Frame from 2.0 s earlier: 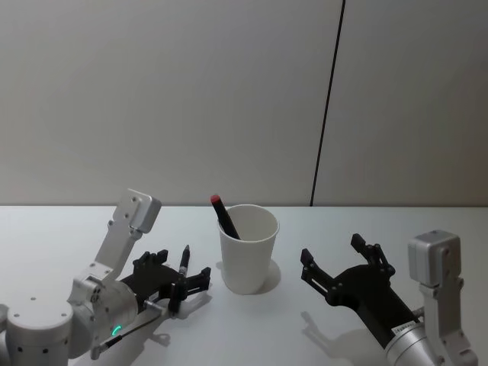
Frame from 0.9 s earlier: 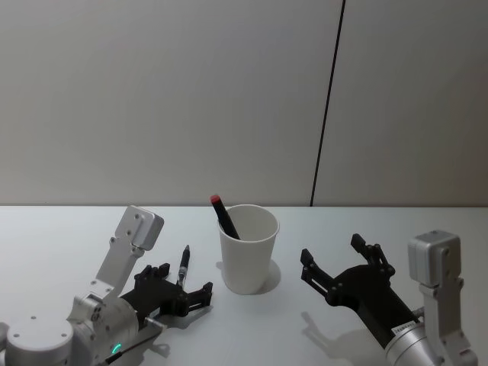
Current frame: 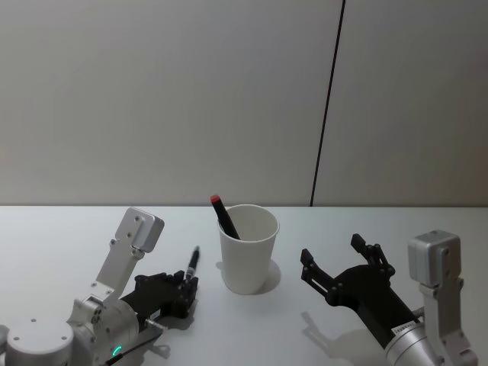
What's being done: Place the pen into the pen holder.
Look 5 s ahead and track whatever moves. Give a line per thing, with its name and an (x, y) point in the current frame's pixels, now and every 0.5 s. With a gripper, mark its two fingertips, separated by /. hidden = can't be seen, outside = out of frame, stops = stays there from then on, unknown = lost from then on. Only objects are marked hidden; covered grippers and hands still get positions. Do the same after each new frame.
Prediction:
black ballpoint pen: (188, 278) (191, 279) (191, 279) (191, 276) (186, 265) (169, 240) (144, 204) (130, 155) (139, 115) (159, 90) (188, 96)
left gripper: (181, 273)/(194, 280) (183, 274)/(191, 280) (183, 274)/(191, 280) (182, 272)/(191, 277) (177, 261)/(186, 266) (159, 238)/(168, 243) (133, 204)/(143, 209) (117, 157)/(128, 162) (124, 118)/(136, 125) (143, 93)/(155, 104) (171, 99)/(182, 111)
right gripper: (305, 252)/(356, 238) (305, 252)/(356, 238) (305, 252)/(356, 238) (305, 252)/(356, 238) (305, 252)/(356, 238) (305, 252)/(356, 238) (305, 252)/(356, 238) (305, 252)/(356, 238) (305, 252)/(356, 238) (304, 254)/(355, 240) (302, 262)/(349, 251)

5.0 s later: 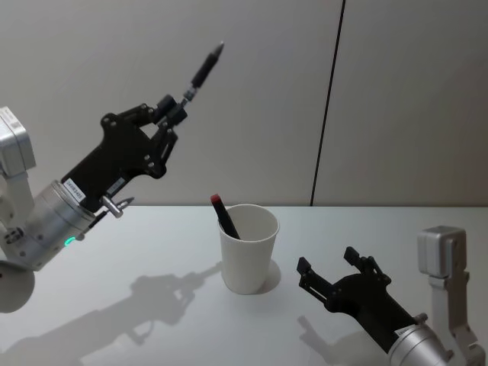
black ballpoint pen: (188, 96) (216, 120) (224, 131) (229, 138) stops
left gripper: (171, 99)/(182, 111) (198, 123)/(209, 135) (206, 133)/(217, 145) (212, 140)/(222, 153) stops
right gripper: (302, 262)/(349, 251) (298, 256)/(339, 252) (301, 231)/(336, 234) (301, 212)/(332, 220) (293, 192)/(323, 204) (280, 163)/(308, 180) (258, 154)/(293, 169) (239, 146)/(280, 161) (227, 132)/(270, 150) (218, 123)/(261, 142) (213, 119)/(257, 138)

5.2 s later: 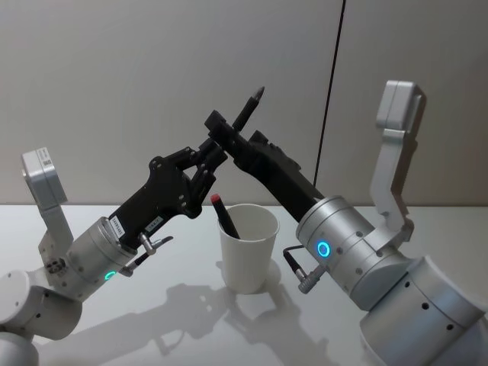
black ballpoint pen: (230, 140) (230, 140) (230, 140) (230, 140) (230, 140) (230, 140) (233, 146) (233, 146) (233, 146) (255, 128) (277, 110)
left gripper: (213, 142)/(223, 154) (213, 142)/(223, 154) (213, 142)/(223, 154) (213, 142)/(223, 154) (213, 142)/(223, 154) (213, 142)/(223, 154) (213, 143)/(223, 154) (213, 142)/(224, 154) (213, 141)/(224, 155) (209, 136)/(230, 160) (204, 131)/(235, 164)
right gripper: (212, 118)/(257, 136) (211, 117)/(256, 134) (209, 116)/(253, 134) (206, 116)/(250, 135) (206, 115)/(247, 135) (213, 117)/(241, 130) (223, 123)/(233, 127) (223, 123)/(233, 127) (223, 123)/(233, 127) (248, 105)/(258, 109) (273, 87)/(283, 91)

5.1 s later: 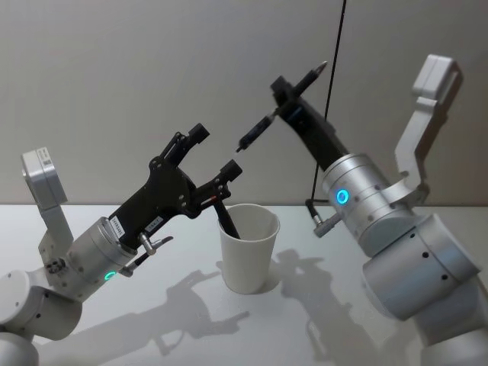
black ballpoint pen: (281, 107) (289, 118) (285, 136) (275, 148) (266, 157) (264, 167) (262, 177) (255, 195) (247, 213) (239, 231) (239, 231)
left gripper: (204, 130)/(236, 165) (182, 124)/(218, 161) (152, 116)/(192, 154) (128, 109)/(170, 149) (120, 107)/(164, 148) (119, 106)/(163, 147) (117, 106)/(162, 147) (117, 106)/(162, 147) (117, 106)/(162, 147) (117, 106)/(162, 147) (118, 110)/(163, 151)
right gripper: (278, 83)/(287, 87) (284, 95)/(295, 98) (278, 113)/(290, 116) (269, 125)/(280, 127) (260, 135)/(271, 136) (258, 145)/(269, 146) (255, 156)/(267, 156) (251, 154)/(276, 155) (246, 153)/(284, 154) (242, 151)/(293, 153) (282, 127)/(331, 135)

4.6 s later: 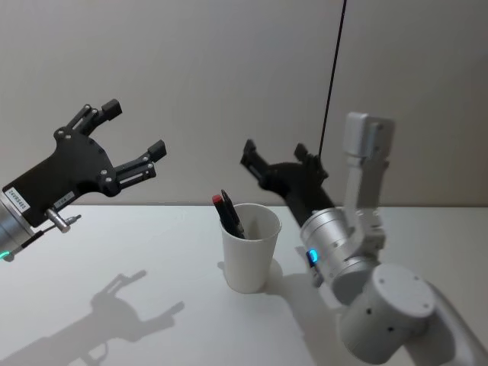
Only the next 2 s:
left gripper: (117, 106)/(162, 147) (118, 111)/(163, 152) (120, 137)/(167, 173) (120, 176)/(170, 206) (114, 208)/(167, 234)
right gripper: (249, 143)/(300, 147) (290, 123)/(339, 132) (307, 146)/(356, 151) (307, 202)/(357, 196) (306, 241)/(357, 229)

